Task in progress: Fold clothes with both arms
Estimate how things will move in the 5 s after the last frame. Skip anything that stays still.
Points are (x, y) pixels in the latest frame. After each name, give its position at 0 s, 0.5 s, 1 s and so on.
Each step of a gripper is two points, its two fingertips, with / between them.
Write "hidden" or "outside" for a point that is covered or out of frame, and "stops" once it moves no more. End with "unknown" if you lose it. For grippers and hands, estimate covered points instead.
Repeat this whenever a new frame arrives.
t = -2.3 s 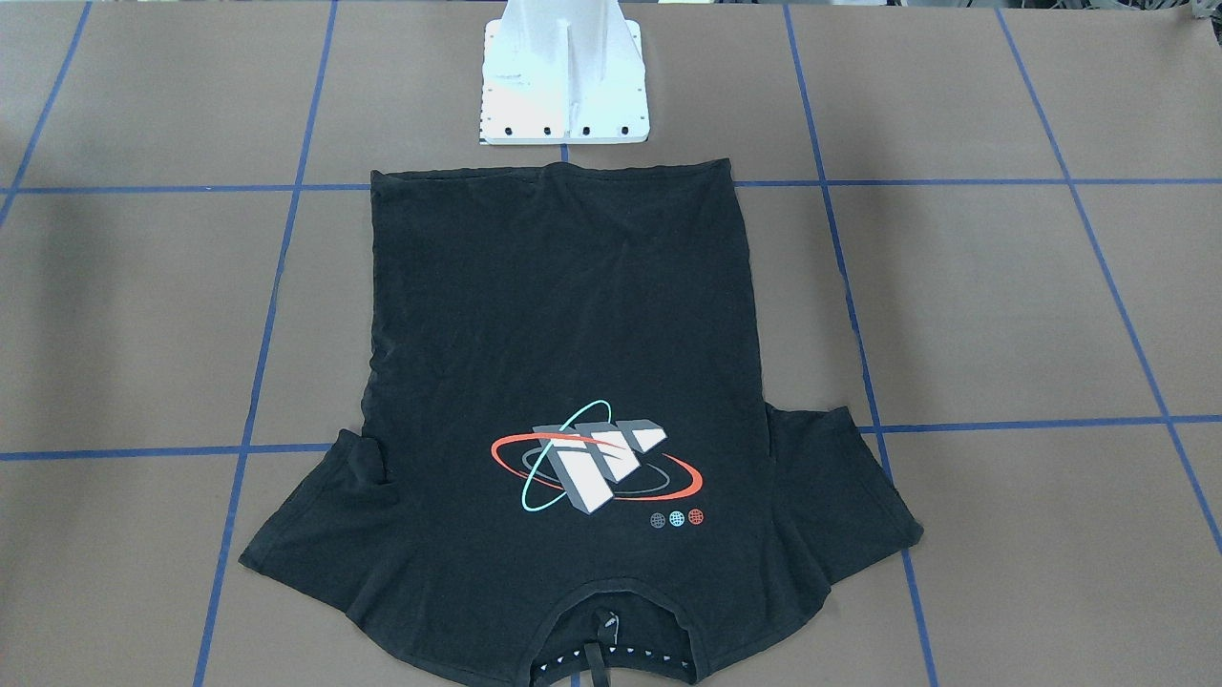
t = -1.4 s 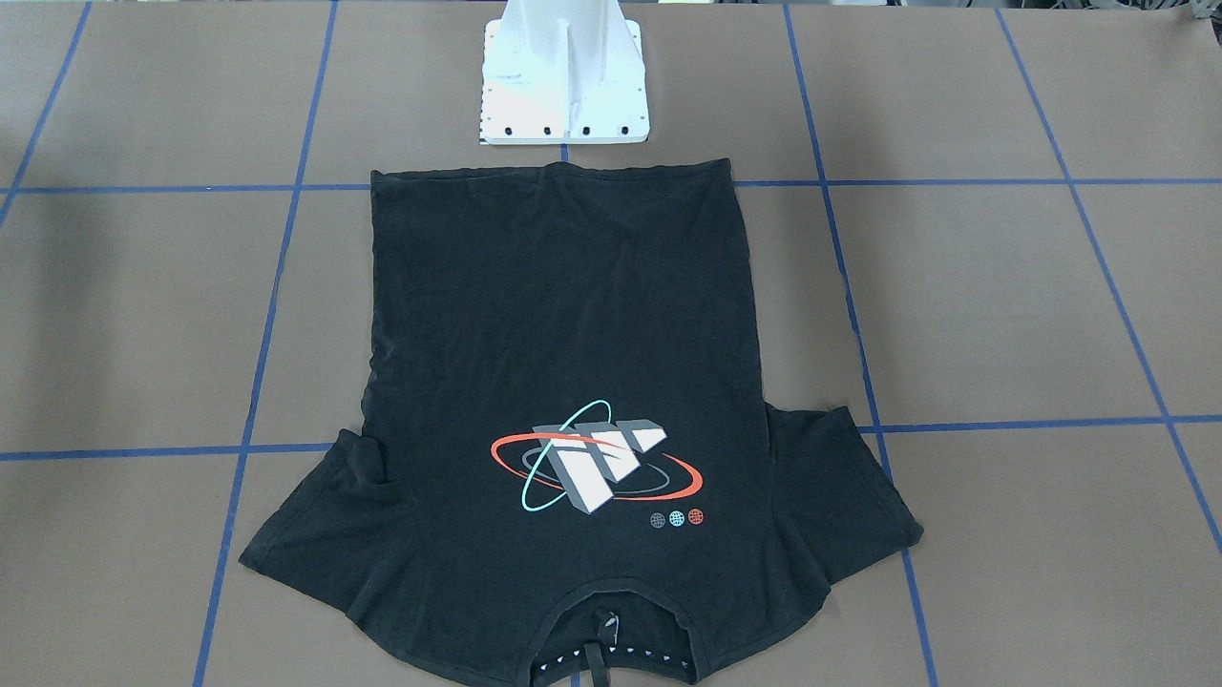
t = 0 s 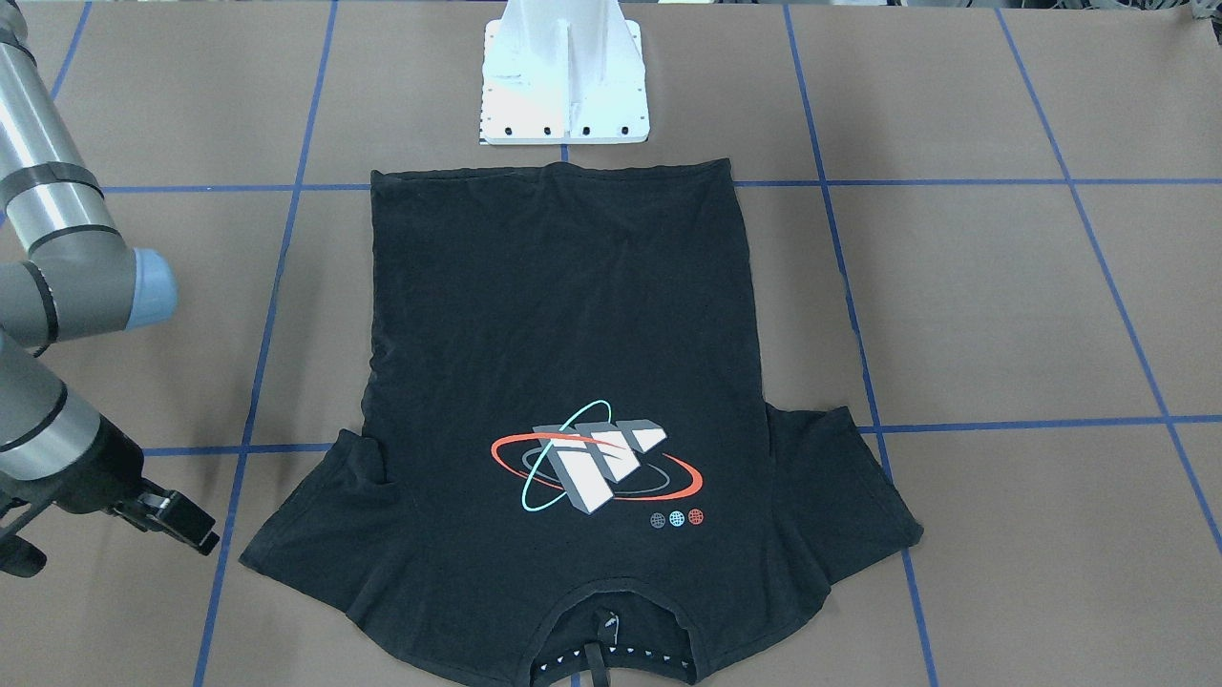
robot's left gripper: outside outside outside outside outside outside outside outside/(1180, 244) (1145, 408)/(1075, 379) (1038, 504)/(987, 478) (963, 531)/(926, 516)
robot's right gripper: (206, 543)/(147, 522) (267, 576)/(216, 559) (272, 575)/(232, 564) (263, 569)/(262, 569) (387, 533)/(386, 533) (464, 520)/(463, 519) (494, 523)/(475, 519) (501, 459)/(438, 454) (425, 355)/(365, 360) (384, 326)/(325, 332) (376, 330)/(317, 335)

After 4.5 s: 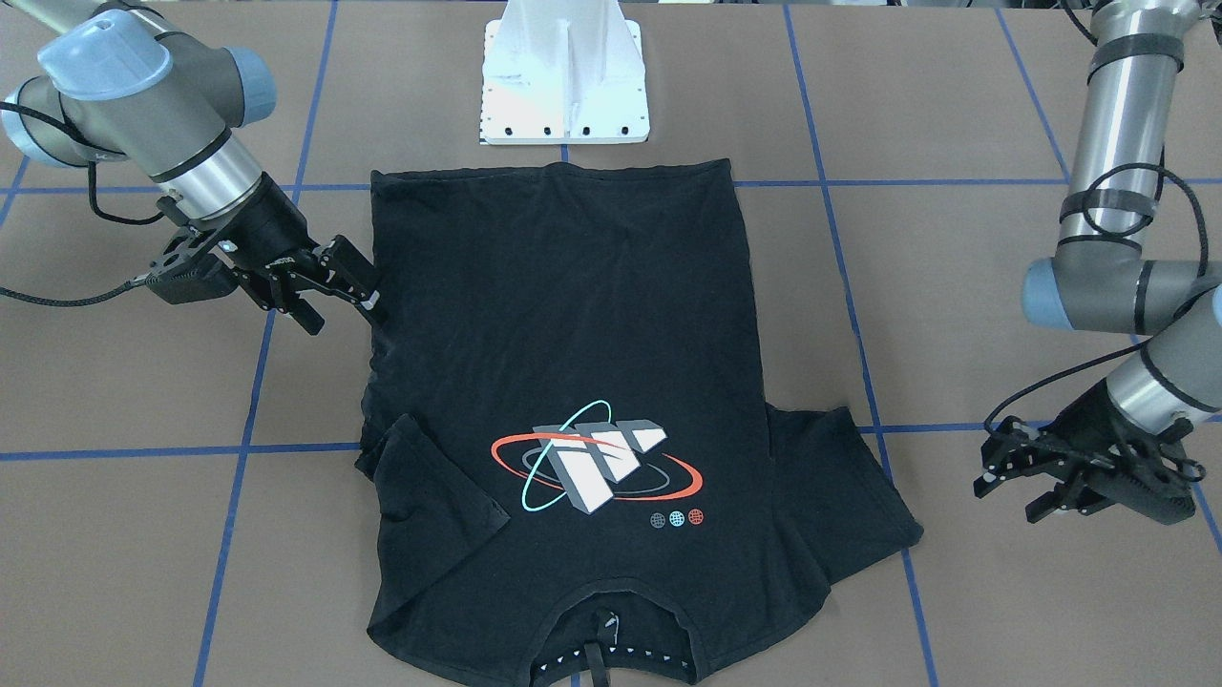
robot's left gripper: (1032, 509)/(982, 484) (958, 532)/(923, 518) (935, 544)/(906, 534) (930, 543)/(902, 534) (926, 540)/(902, 532) (915, 529)/(915, 529) (843, 475)/(843, 475) (718, 469)/(718, 469) (693, 460)/(670, 455) (728, 376)/(678, 357) (744, 349)/(693, 331)
robot's right gripper: (383, 326)/(324, 332) (375, 330)/(316, 335) (376, 332)/(317, 337) (379, 332)/(320, 337) (380, 331)/(321, 337) (380, 330)/(321, 336) (377, 329)/(318, 335) (372, 332)/(313, 338) (377, 333)/(318, 337) (410, 308)/(354, 300) (424, 232)/(379, 217)

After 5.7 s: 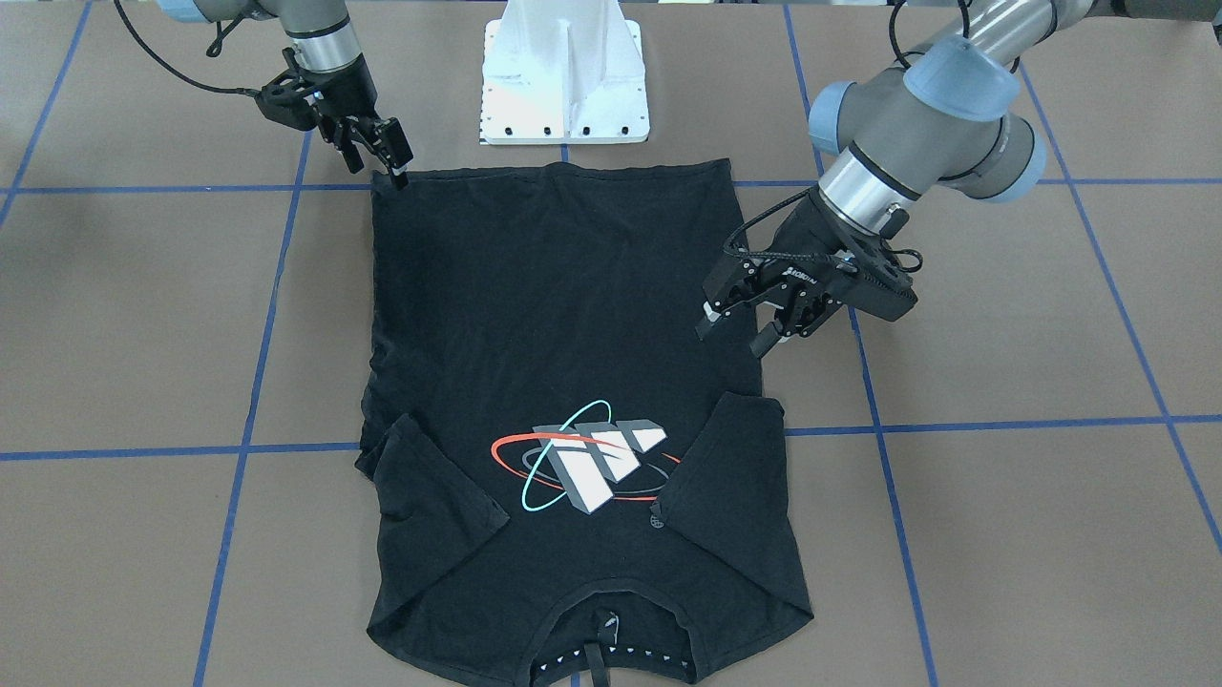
robot's left gripper: (754, 351)/(704, 335) (757, 353)/(707, 337) (759, 354)/(710, 338) (760, 355)/(711, 340) (758, 352)/(708, 336) (790, 311)/(744, 298) (774, 210)/(737, 203) (747, 169)/(713, 158) (750, 166)/(718, 151) (754, 164)/(724, 148) (745, 170)/(718, 155)
robot's right gripper: (400, 191)/(359, 175) (397, 193)/(358, 178) (395, 193)/(362, 181) (387, 193)/(373, 187) (381, 184)/(380, 183) (368, 152)/(367, 151) (372, 142)/(371, 142) stops

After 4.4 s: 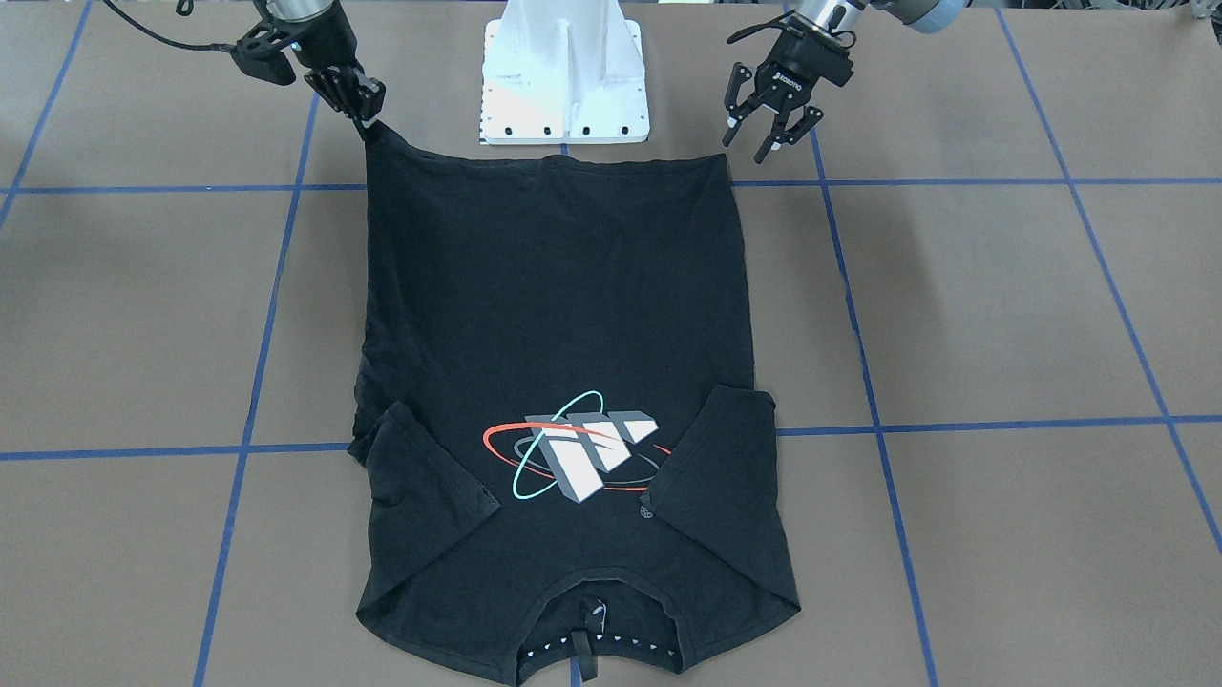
robot's left gripper: (753, 163)/(723, 147) (749, 170)/(722, 155) (731, 170)/(706, 155) (733, 172)/(708, 157) (733, 173)/(709, 159) (731, 173)/(710, 160) (729, 172)/(711, 162) (718, 166)/(717, 165) (711, 151)/(710, 151) (701, 128)/(701, 128) (709, 94)/(708, 93)
robot's right gripper: (374, 143)/(373, 143) (374, 143)/(373, 143) (373, 145)/(372, 144) (373, 145)/(372, 145) (373, 145)/(372, 145) (373, 145)/(372, 145) (373, 146)/(372, 145) (380, 146)/(379, 145) (378, 148)/(377, 148) (365, 150)/(364, 150) (350, 147)/(349, 147)

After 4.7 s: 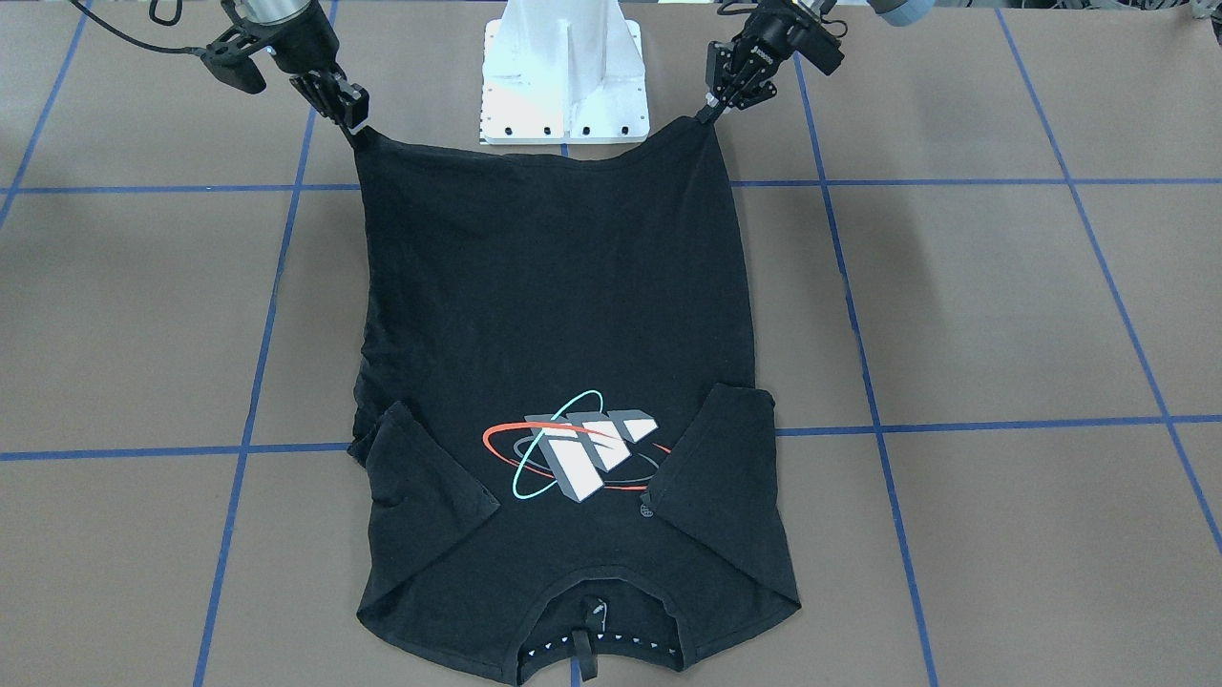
black printed T-shirt: (565, 410) (564, 398) (563, 385) (555, 362) (543, 335) (535, 316) (529, 300) (532, 322) (535, 344) (536, 384) (542, 408)
robot's left gripper: (701, 110)/(700, 110) (713, 86)/(712, 86) (730, 81)/(730, 81) (725, 63)/(725, 63) (725, 67)/(725, 66) (719, 54)/(719, 54) (697, 23)/(697, 23) (698, 28)/(697, 27) (739, 115)/(739, 115) (770, 257)/(770, 257) (783, 387)/(783, 387)
robot's right gripper: (359, 148)/(359, 148) (344, 144)/(344, 144) (336, 136)/(335, 136) (321, 105)/(320, 105) (306, 73)/(305, 73) (303, 42)/(302, 42) (293, 26)/(292, 25) (268, 79)/(267, 78) (273, 182)/(273, 181) (266, 257)/(266, 256) (268, 369)/(267, 368)

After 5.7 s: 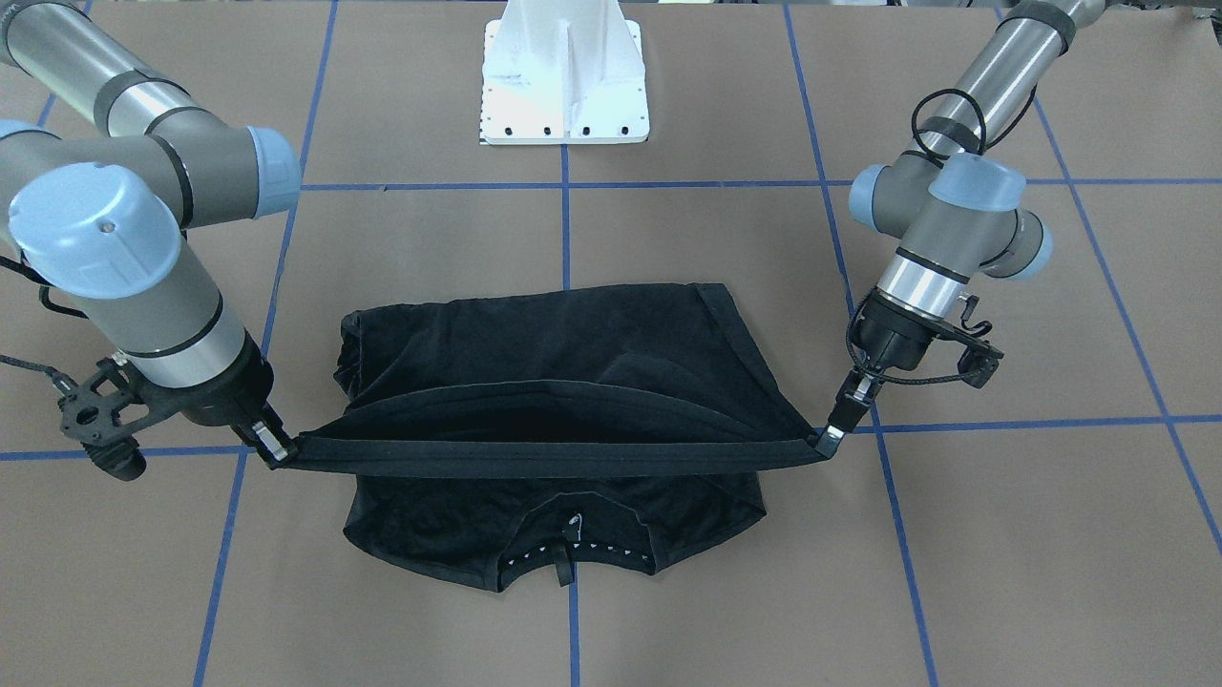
black printed T-shirt: (556, 427) (567, 434) (572, 436) (577, 436) (580, 437) (580, 437) (580, 437) (580, 437) (580, 437) (573, 428) (538, 385)
robot's left gripper: (827, 455)/(827, 456) (833, 463)/(832, 463) (839, 473)/(839, 473) (840, 481)/(839, 481) (846, 486)/(845, 495) (848, 470)/(850, 493) (848, 470)/(850, 493) (851, 471)/(854, 494) (852, 469)/(855, 493) (853, 469)/(855, 492) (835, 451)/(836, 470)
robot's right gripper: (293, 470)/(292, 469) (330, 492)/(329, 490) (337, 507)/(333, 503) (345, 525)/(330, 509) (359, 532)/(334, 506) (370, 476)/(334, 444) (368, 372)/(328, 351) (382, 347)/(342, 330) (382, 342)/(364, 334) (359, 314)/(359, 314) (384, 186)/(383, 185)

